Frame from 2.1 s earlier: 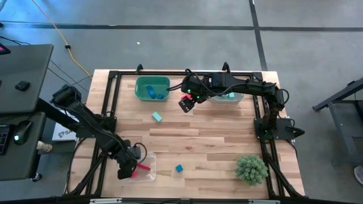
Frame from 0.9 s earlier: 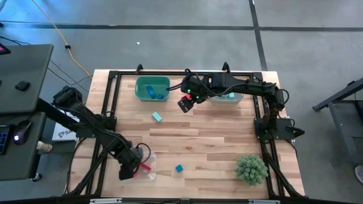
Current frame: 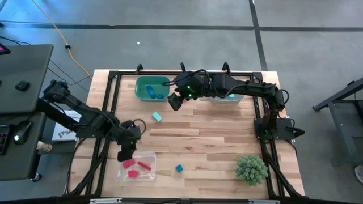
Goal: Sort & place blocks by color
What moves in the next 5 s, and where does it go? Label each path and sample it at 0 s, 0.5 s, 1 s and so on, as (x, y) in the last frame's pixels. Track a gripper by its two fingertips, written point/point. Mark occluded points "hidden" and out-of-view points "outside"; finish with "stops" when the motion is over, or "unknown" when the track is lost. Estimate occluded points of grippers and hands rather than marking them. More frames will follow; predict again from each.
robot's left gripper: (137, 146)/(136, 150) (137, 123)/(137, 127) (133, 105)/(135, 109) (131, 100)/(134, 103) (129, 97)/(132, 99) stops
robot's right gripper: (169, 98)/(175, 91) (159, 86)/(165, 80) (152, 86)/(160, 80) (152, 101)/(159, 95) (154, 113)/(161, 108) (155, 120)/(162, 114) (155, 120)/(161, 114) (156, 121)/(162, 115) (158, 119)/(161, 116) (159, 120)/(161, 117) (161, 116)/(164, 114)

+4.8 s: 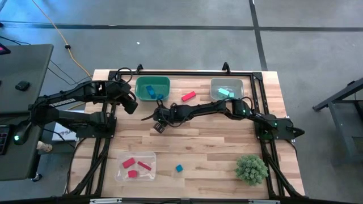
mint green block: hidden hidden hidden hidden (205, 77) hidden hidden (223, 93) stops
robot's right gripper: (161, 119)/(163, 116) (162, 111)/(165, 108) (173, 98)/(175, 95) (189, 85)/(192, 82) (210, 83)/(213, 81) (227, 87)/(230, 86) (230, 95)/(234, 93) (230, 98)/(233, 97) (229, 100)/(234, 97) (227, 99)/(234, 95) (218, 89)/(224, 85)

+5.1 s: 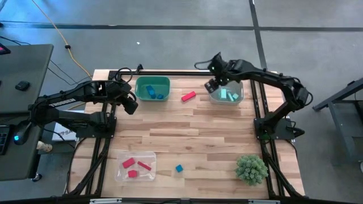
robot's left gripper: (130, 98)/(134, 101) (133, 97)/(137, 101) (150, 97)/(152, 100) (160, 104)/(161, 109) (169, 122)/(169, 127) (173, 130)/(174, 136) (179, 141)/(181, 147) (178, 151)/(181, 157) (176, 157)/(179, 162) (179, 163)/(181, 169) (179, 166)/(182, 171)
robot's right gripper: (213, 86)/(219, 82) (196, 73)/(201, 68) (195, 73)/(201, 67) (195, 73)/(201, 67) (196, 75)/(202, 69) (197, 78)/(203, 73) stops

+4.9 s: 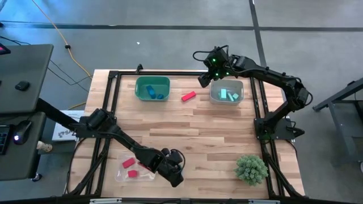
robot's left gripper: (179, 165)/(181, 171) (179, 164)/(181, 169) (178, 162)/(180, 168) (179, 164)/(179, 165) (181, 160)/(182, 160) (184, 141)/(185, 141) (174, 112)/(174, 112) (161, 87)/(161, 87) (156, 83)/(156, 84) (158, 90)/(158, 90) (158, 91)/(159, 91)
robot's right gripper: (199, 79)/(205, 75) (199, 79)/(205, 75) (199, 79)/(205, 75) (199, 79)/(205, 75) (199, 79)/(205, 74) (199, 83)/(204, 77) (200, 84)/(204, 77) (195, 79)/(199, 72) (189, 72)/(193, 64) (186, 79)/(189, 71) (186, 89)/(186, 80)

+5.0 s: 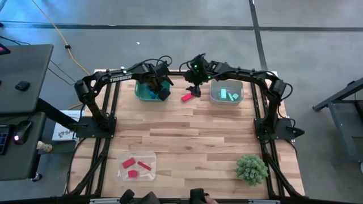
long red block: (188, 96) (188, 96) (188, 96) (188, 96) (188, 96) (189, 97) (190, 97) (188, 94) (182, 89) (178, 85) (177, 85)
robot's left gripper: (158, 91)/(159, 91) (158, 91)/(159, 92) (157, 90)/(160, 93) (158, 88)/(161, 91) (162, 78)/(165, 81) (162, 78)/(165, 80) (163, 79)/(166, 82) (165, 81)/(167, 82) (167, 84)/(170, 85) (172, 84)/(174, 85) (174, 84)/(176, 85)
robot's right gripper: (186, 89)/(186, 80) (188, 94)/(187, 86) (192, 97)/(190, 88) (193, 98)/(191, 91) (192, 99)/(189, 92) (193, 101)/(192, 96) (195, 101)/(195, 98) (193, 96)/(193, 93) (184, 91)/(184, 87) (181, 88)/(181, 84) (177, 86)/(177, 83)

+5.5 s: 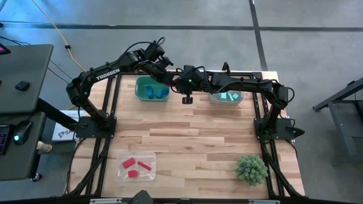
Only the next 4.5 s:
robot's left gripper: (175, 85)/(175, 85) (175, 85)/(175, 85) (169, 88)/(169, 88) (157, 104)/(157, 104) (146, 127)/(146, 127) (134, 150)/(134, 150) (135, 166)/(135, 166) (140, 170)/(140, 170) stops
robot's right gripper: (178, 85)/(178, 82) (178, 86)/(178, 79) (182, 85)/(183, 75) (189, 76)/(191, 66) (190, 75)/(193, 65) (188, 76)/(191, 66) (188, 76)/(191, 66) (186, 79)/(189, 69) stops

